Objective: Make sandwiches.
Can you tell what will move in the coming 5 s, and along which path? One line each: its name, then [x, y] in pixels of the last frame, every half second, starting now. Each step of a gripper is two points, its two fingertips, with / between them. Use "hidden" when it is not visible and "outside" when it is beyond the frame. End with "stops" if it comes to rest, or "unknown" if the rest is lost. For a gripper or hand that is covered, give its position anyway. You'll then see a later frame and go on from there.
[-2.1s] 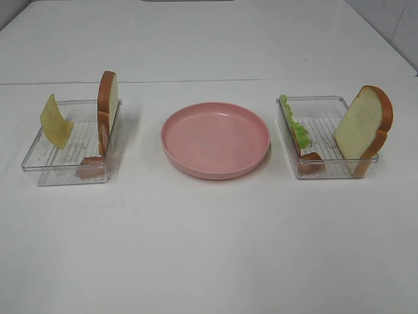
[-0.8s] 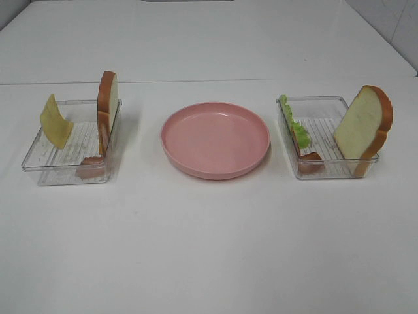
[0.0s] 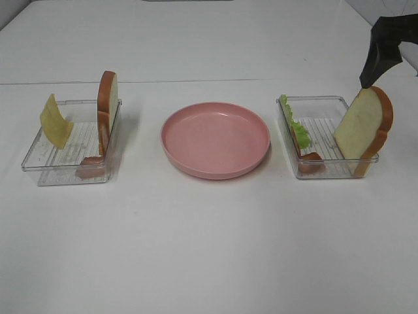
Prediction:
white bread slice: [364, 131] [364, 131] [364, 131] [364, 131] [364, 131] [363, 131] [366, 104] [321, 85] [269, 102] [216, 120] [207, 124]
right gripper: [364, 88]/[417, 90] [349, 98]/[415, 100] [350, 109]/[413, 113] [352, 114]/[403, 115] [355, 119]/[393, 117] [362, 121]/[383, 116] [368, 95]/[387, 89] [327, 76]/[344, 76] [274, 93]/[291, 96] [220, 110]/[237, 115] [207, 111]/[232, 121]

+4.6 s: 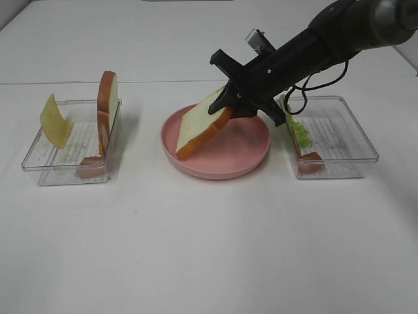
white bread slice: [206, 123] [207, 125] [209, 126] [213, 132] [217, 138] stops
green lettuce leaf: [295, 125] [295, 125] [295, 125] [295, 125] [295, 125] [295, 125] [295, 125] [294, 117] [285, 89] [217, 95] [205, 106]
right gripper: [210, 114]/[227, 119] [207, 110]/[233, 122] [204, 106]/[240, 124] [226, 93]/[270, 105] [256, 89]/[303, 89] [268, 108]/[310, 104] [279, 113]/[303, 110] [289, 106]/[293, 105] [285, 78]/[289, 77] [217, 80]/[221, 80] [202, 89]/[217, 89]

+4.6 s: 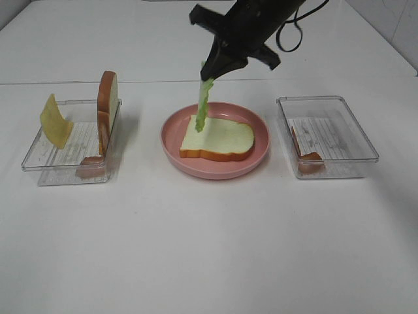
green lettuce leaf: [204, 97] [206, 109] [208, 120] [210, 132] stops
dark brown bacon strip: [304, 156] [304, 156] [304, 156] [304, 156] [304, 156] [304, 156] [304, 156] [304, 156] [304, 156] [305, 155] [283, 133]
right gripper: [203, 80]/[207, 80] [202, 91]/[219, 91] [200, 101]/[231, 102] [199, 111]/[244, 113] [223, 108]/[275, 101] [255, 121]/[312, 112] [277, 146]/[334, 141] [273, 148]/[321, 144] [279, 150]/[317, 146] [289, 150]/[309, 148] [275, 124]/[279, 123]

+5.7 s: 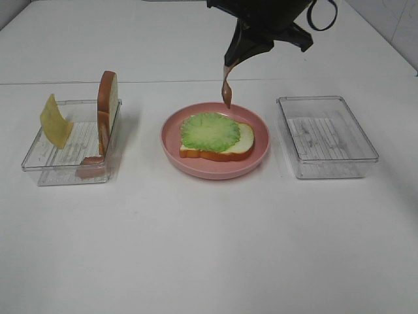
dark brown bacon strip: [227, 82] [187, 105] [185, 111] [202, 122] [213, 127] [216, 129] [218, 130] stops
right gripper: [226, 65]/[230, 66] [188, 93]/[192, 93] [188, 102]/[192, 103] [217, 122]/[220, 122] [229, 123]/[235, 122] [242, 120]/[259, 119] [273, 112]/[311, 110] [304, 103]/[362, 101] [359, 128]/[417, 128] outside outside

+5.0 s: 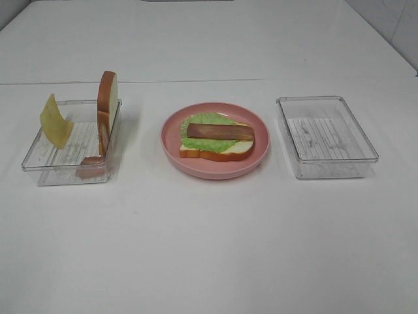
left gripper: outside outside outside outside outside [0, 114]/[41, 118] [43, 134]/[111, 136] [69, 141]/[129, 143] [86, 152]/[127, 153] [103, 150]/[116, 150] [106, 150]/[110, 150]

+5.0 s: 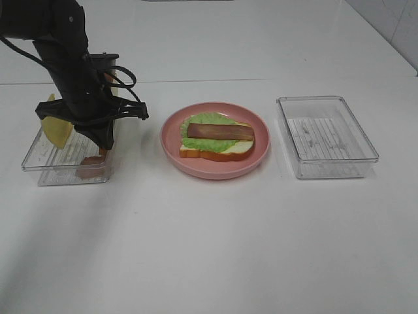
streaky brown bacon strip: [97, 155] [99, 147] [107, 133] [140, 95] [192, 106] [244, 117] [253, 128] [236, 131] [226, 131] [217, 132] [217, 132]
left gripper: [106, 150]/[110, 150] [102, 141]/[106, 141] [104, 125]/[108, 125] [131, 82]/[136, 80] [185, 94]/[189, 92] [238, 106]/[243, 104] [239, 118]/[243, 117] [214, 123]/[219, 122] [202, 123]/[211, 124] [176, 104]/[227, 109] [163, 56]/[220, 65]

